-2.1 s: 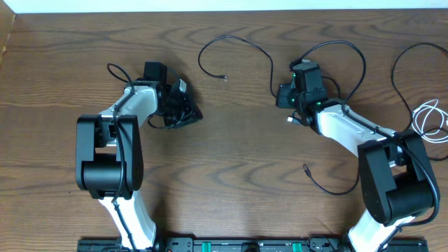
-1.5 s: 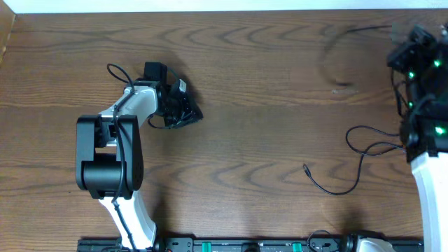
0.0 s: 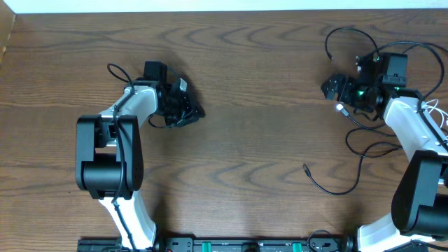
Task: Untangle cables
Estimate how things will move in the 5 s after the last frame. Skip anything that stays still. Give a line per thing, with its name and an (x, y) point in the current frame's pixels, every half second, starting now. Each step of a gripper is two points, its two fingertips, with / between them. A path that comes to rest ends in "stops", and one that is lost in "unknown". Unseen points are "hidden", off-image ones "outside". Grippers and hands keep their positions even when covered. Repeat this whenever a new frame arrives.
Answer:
robot's left gripper: (197, 115)/(202, 112) (195, 115)/(207, 109) (195, 115)/(208, 108) (195, 114)/(208, 107) (195, 114)/(208, 107) (195, 114)/(208, 107) (194, 114)/(210, 105) (192, 112)/(213, 101) stops
robot's right gripper: (323, 87)/(349, 96) (342, 114)/(374, 126) (307, 91)/(325, 109) (304, 75)/(315, 84) (338, 91)/(363, 108) (348, 95)/(376, 112) (326, 93)/(353, 99) (321, 95)/(350, 93) (312, 108)/(341, 103) stops

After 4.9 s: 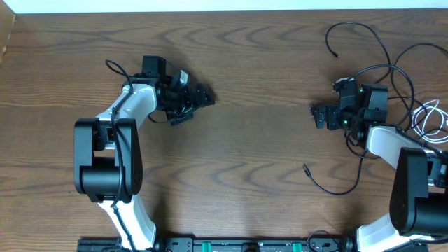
robot's left gripper: (192, 112)/(213, 100) (192, 112)/(213, 100) (192, 112)/(213, 100) (190, 112)/(213, 101) (180, 101)/(207, 93) (151, 101)/(183, 93) (149, 92)/(181, 88) (155, 122)/(184, 120) (151, 140)/(182, 142) (149, 155)/(180, 157) (144, 158)/(177, 159)

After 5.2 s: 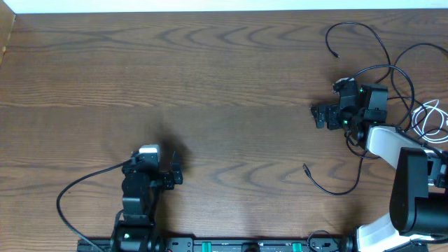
robot's left gripper: (142, 151)/(175, 152) (134, 140)/(171, 143) stops
robot's right gripper: (313, 109)/(341, 104) (313, 109)/(341, 104) (313, 109)/(341, 104) (313, 109)/(341, 104) (313, 109)/(341, 104) (313, 109)/(341, 104) (313, 109)/(341, 104) (317, 108)/(347, 102) (319, 123)/(352, 115) (316, 143)/(348, 136) (314, 149)/(346, 139)

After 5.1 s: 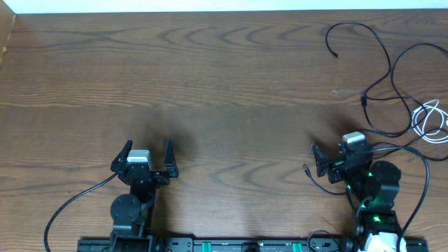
robot's right gripper: (314, 146)/(347, 136) (312, 150)/(345, 138) (312, 157)/(345, 146) (316, 149)/(353, 138) (332, 142)/(372, 138) (337, 140)/(379, 139) stops

